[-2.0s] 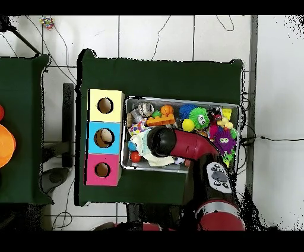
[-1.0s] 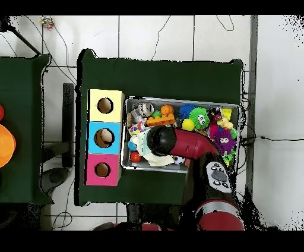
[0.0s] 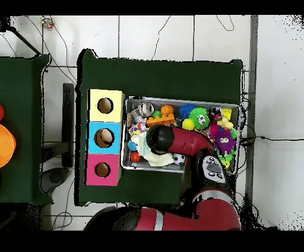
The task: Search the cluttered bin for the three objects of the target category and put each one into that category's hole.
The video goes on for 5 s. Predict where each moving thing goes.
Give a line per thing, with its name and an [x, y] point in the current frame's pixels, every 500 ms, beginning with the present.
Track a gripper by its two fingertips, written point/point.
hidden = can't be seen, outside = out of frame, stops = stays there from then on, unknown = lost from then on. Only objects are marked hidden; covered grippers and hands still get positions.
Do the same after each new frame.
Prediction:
light blue cloth: [152, 140] [152, 140] [152, 140] [152, 140] [152, 140] [152, 139] [151, 138] [152, 136] [153, 136] [153, 140] [145, 140]
gripper: [158, 138]/[167, 138] [157, 137]/[166, 137] [160, 136]/[166, 136] [163, 136]/[163, 136] [163, 135]/[163, 135] [162, 132]/[162, 132] [162, 129]/[162, 129] [166, 127]/[166, 127] [165, 130]/[165, 130] [164, 145]/[164, 145] [150, 141]/[150, 141]

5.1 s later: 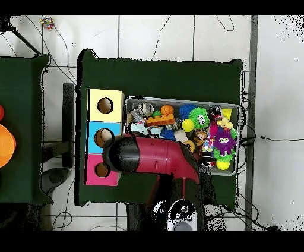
light blue cloth: [143, 140] [136, 138] [141, 135] [145, 133] [143, 134] [137, 134] [134, 134] [131, 134] [130, 135] [125, 135] [118, 134]
gripper: [146, 138]/[146, 138] [137, 136]/[137, 136] [147, 138]/[147, 138] [152, 135]/[152, 135] [149, 139]/[149, 139] [143, 137]/[143, 137] [140, 134]/[140, 134] [139, 136]/[139, 136] [138, 138]/[138, 138] [134, 138]/[134, 138] [121, 135]/[121, 135]

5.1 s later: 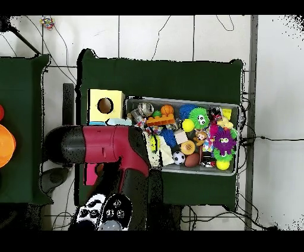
light blue cloth: [116, 134] [115, 133] [115, 133] [115, 133] [113, 132] [113, 130] [113, 128] [109, 126] [104, 121] [109, 118] [118, 120]
gripper: [121, 134]/[121, 134] [121, 133]/[121, 133] [117, 133]/[117, 133] [108, 132]/[108, 132] [106, 132]/[106, 132] [109, 130]/[109, 130] [102, 124]/[102, 124] [89, 122]/[89, 122] [91, 107]/[91, 107] [114, 93]/[114, 93] [128, 91]/[128, 91]

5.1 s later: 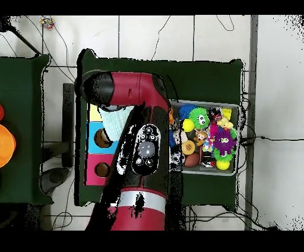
light blue cloth: [120, 120] [107, 117] [107, 118] [108, 116] [112, 114] [112, 114] [110, 116] [111, 115] [112, 114] [110, 115] [109, 115]
gripper: [129, 94]/[129, 94] [108, 106]/[108, 106] [89, 110]/[89, 110] [110, 106]/[110, 106] [123, 107]/[123, 107] [115, 111]/[115, 111] [104, 115]/[104, 115] [111, 112]/[111, 112] [116, 111]/[116, 111] [106, 110]/[106, 110] [105, 108]/[105, 108]

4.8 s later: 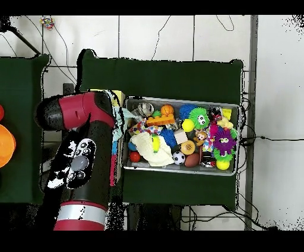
light blue cloth: [109, 115] [109, 115] [111, 114] [111, 114] [113, 114] [120, 115] [131, 117] [144, 126] [150, 129] stops
gripper: [105, 109]/[105, 109] [107, 108]/[107, 108] [113, 107]/[113, 107] [113, 106]/[113, 106] [118, 112]/[118, 112] [131, 112]/[131, 112] [147, 119]/[147, 119] [163, 125]/[163, 125] [168, 128]/[168, 128] [170, 132]/[170, 132] [165, 134]/[165, 134]

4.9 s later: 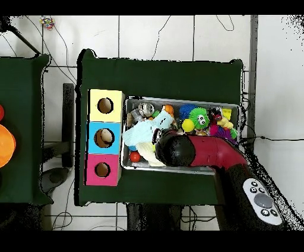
light blue cloth: [150, 131] [155, 135] [163, 141] [171, 148] [171, 149] [169, 147] [168, 144] stops
gripper: [165, 134]/[165, 134] [170, 140]/[170, 140] [179, 148]/[179, 148] [192, 155]/[192, 155] [189, 154]/[189, 154] [169, 149]/[169, 149] [163, 150]/[165, 149] [161, 151]/[171, 150] [160, 150]/[170, 149] [143, 142]/[153, 140] [128, 133]/[137, 131]

